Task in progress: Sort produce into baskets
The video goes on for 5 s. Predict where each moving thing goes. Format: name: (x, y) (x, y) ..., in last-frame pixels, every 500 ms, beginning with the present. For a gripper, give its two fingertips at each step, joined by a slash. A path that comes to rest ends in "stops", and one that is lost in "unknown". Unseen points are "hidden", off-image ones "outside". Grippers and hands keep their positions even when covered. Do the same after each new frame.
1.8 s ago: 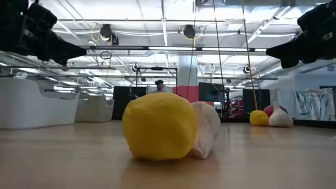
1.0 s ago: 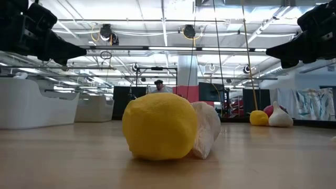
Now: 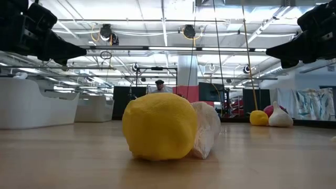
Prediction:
robot's left gripper: (86, 52)/(85, 52) (86, 53)/(85, 52) (86, 53)/(85, 52) (86, 53)/(85, 52) (86, 53)/(85, 52) (86, 52)/(85, 52) (89, 43)/(89, 42) (90, 43)/(91, 42) (99, 24)/(100, 22) (105, 42)/(109, 40) (112, 46)/(116, 46)
robot's right gripper: (266, 53)/(266, 53) (266, 53)/(266, 53) (266, 53)/(266, 53) (266, 53)/(266, 53) (266, 53)/(266, 53) (266, 53)/(266, 53) (264, 53)/(264, 53) (262, 39)/(262, 39) (250, 24)/(250, 24) (242, 28)/(242, 29) (254, 56)/(259, 57)

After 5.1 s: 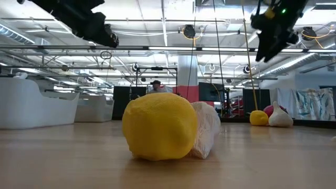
red strawberry: (276, 114) (276, 114) (277, 114) (283, 114) (290, 115) (287, 112) (243, 90) (178, 71) (136, 73) (103, 82) (86, 103)
robot's left gripper: (113, 45)/(117, 46) (115, 43)/(122, 44) (115, 43)/(123, 44) (115, 43)/(123, 44) (115, 43)/(122, 44) (114, 43)/(122, 44) (114, 43)/(122, 45) (94, 47)/(104, 54) (67, 51)/(81, 58) stops
robot's right gripper: (257, 63)/(264, 64) (262, 92)/(275, 90) (266, 106)/(279, 104) (269, 117)/(285, 114) (279, 125)/(297, 122) (275, 120)/(290, 118) (229, 93)/(241, 97) (163, 66)/(170, 78) (117, 67)/(125, 79) (90, 70)/(98, 82) (88, 73)/(99, 87)

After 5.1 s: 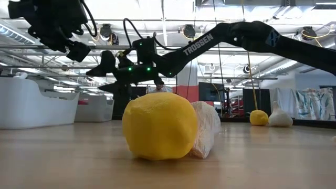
robot's left gripper: (66, 52)/(80, 60) (66, 53)/(80, 60) (74, 55)/(88, 61) (78, 57)/(91, 63) (82, 63)/(93, 68) (83, 47)/(93, 46) (83, 48)/(93, 48) (84, 48)/(94, 48) (83, 48)/(94, 48) (81, 48)/(92, 49) (77, 43)/(89, 45)
robot's right gripper: (88, 73)/(99, 87) (100, 73)/(113, 85) (147, 82)/(158, 86) (159, 75)/(167, 86) (149, 79)/(162, 84) (151, 91)/(165, 93) (154, 114)/(170, 110) (153, 127)/(170, 122) (139, 110)/(152, 111) (97, 58)/(110, 64) (91, 56)/(103, 63)

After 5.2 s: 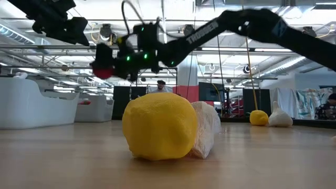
red strawberry: (103, 70) (101, 76) (106, 81) hidden hidden hidden hidden hidden hidden hidden hidden
robot's right gripper: (92, 66)/(104, 73) (92, 70)/(103, 78) (96, 74)/(107, 83) (96, 73)/(108, 84) (116, 72)/(129, 81) (156, 91)/(169, 92) (161, 105)/(174, 105) (162, 108)/(176, 108) (163, 117)/(176, 117) (162, 117)/(173, 117) (144, 93)/(155, 96)

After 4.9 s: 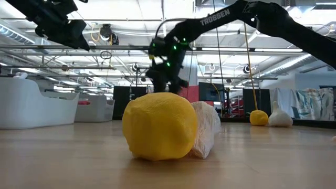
red strawberry: hidden (105, 78) (100, 79) (98, 87) hidden hidden hidden hidden hidden hidden hidden
robot's left gripper: (78, 48)/(90, 49) (78, 48)/(90, 49) (78, 48)/(90, 49) (78, 47)/(90, 49) (78, 48)/(89, 50) (78, 48)/(89, 50) (78, 49)/(89, 51) (80, 49)/(91, 50) (90, 45)/(101, 46) (108, 37)/(120, 37) (120, 49)/(131, 49)
robot's right gripper: (154, 101)/(165, 102) (105, 70)/(117, 78) (91, 77)/(104, 85) (88, 82)/(103, 90) (92, 74)/(107, 83) (127, 80)/(140, 92) (190, 77)/(196, 90) (231, 25)/(220, 49) outside outside outside

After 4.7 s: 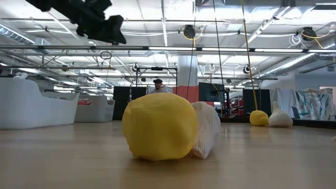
robot's left gripper: (115, 43)/(126, 43) (133, 45)/(142, 41) (150, 38)/(157, 30) (151, 42)/(157, 35) (151, 49)/(158, 44) (152, 49)/(157, 44) (151, 50)/(157, 45) (152, 50)/(157, 44) (151, 49)/(157, 43) (141, 44)/(145, 38) (135, 50)/(141, 47)
robot's right gripper: outside outside outside outside outside outside outside outside outside outside (260, 116)/(265, 108)

